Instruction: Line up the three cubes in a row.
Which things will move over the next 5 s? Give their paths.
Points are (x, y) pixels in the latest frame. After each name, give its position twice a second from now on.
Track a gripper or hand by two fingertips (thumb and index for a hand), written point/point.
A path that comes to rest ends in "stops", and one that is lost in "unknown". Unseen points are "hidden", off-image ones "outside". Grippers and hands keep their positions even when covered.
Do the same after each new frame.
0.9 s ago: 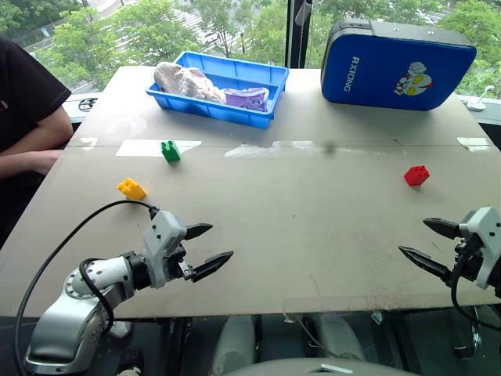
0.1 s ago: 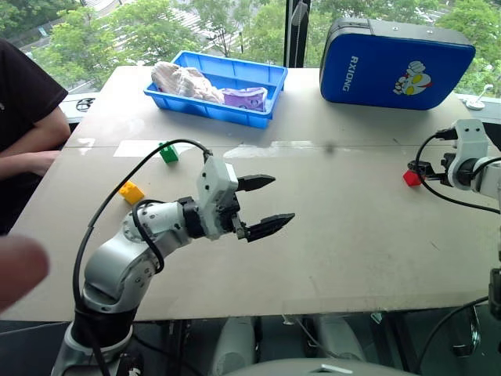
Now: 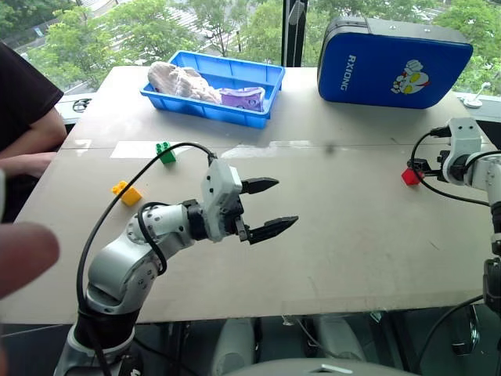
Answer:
red cube: (416, 175) (403, 169) (350, 178) (311, 198) (309, 202) stops
green cube: (168, 152) (168, 152) (168, 152) (168, 152) (168, 152) (168, 152) (169, 152) (185, 156) (243, 186) (257, 203) (261, 202)
left gripper: (279, 182)/(298, 217) (278, 187)/(297, 223) (265, 205)/(282, 241) (247, 213)/(262, 251) (232, 206)/(251, 239) (183, 171)/(212, 183) (162, 145)/(187, 148) (179, 152)/(195, 160) (242, 181)/(251, 196) (258, 195)/(262, 214) (263, 196)/(265, 212)
right gripper: (419, 160)/(407, 164) (403, 159)/(392, 164) (345, 169)/(339, 189) (301, 191)/(304, 209) (299, 185)/(303, 209) (312, 157)/(306, 200) (343, 165)/(317, 208) (351, 172)/(325, 214) (363, 189)/(341, 233) (369, 199)/(349, 242) (370, 201)/(351, 244)
human hand on the left: (57, 154)/(54, 163) (55, 155)/(52, 164) (55, 149)/(52, 157) outside outside (72, 138)/(68, 146) (62, 145)/(58, 154) (65, 143)/(61, 152) stops

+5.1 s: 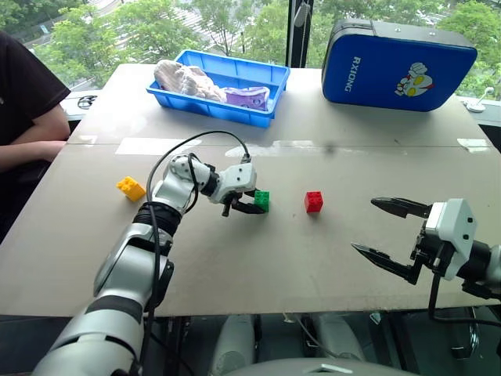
yellow cube: (131, 190) (131, 190) (131, 190) (131, 190) (147, 187) (173, 184) (205, 196) (211, 202) (214, 203) stops
left gripper: (264, 195)/(266, 211) (256, 190)/(256, 219) (156, 177)/(180, 192) (127, 169)/(154, 185) (143, 175)/(163, 190) (173, 181)/(183, 193) (206, 191)/(209, 207) (213, 195)/(214, 212) (214, 194)/(214, 214) (200, 196)/(206, 225) (175, 221)/(199, 239)
right gripper: (370, 201)/(351, 244) (366, 200)/(347, 243) (347, 195)/(330, 238) (340, 198)/(325, 243) (339, 202)/(326, 248) (340, 204)/(327, 252) (340, 207)/(327, 255) (340, 211)/(326, 258) (342, 209)/(328, 257) (359, 208)/(340, 250) (395, 213)/(369, 245)

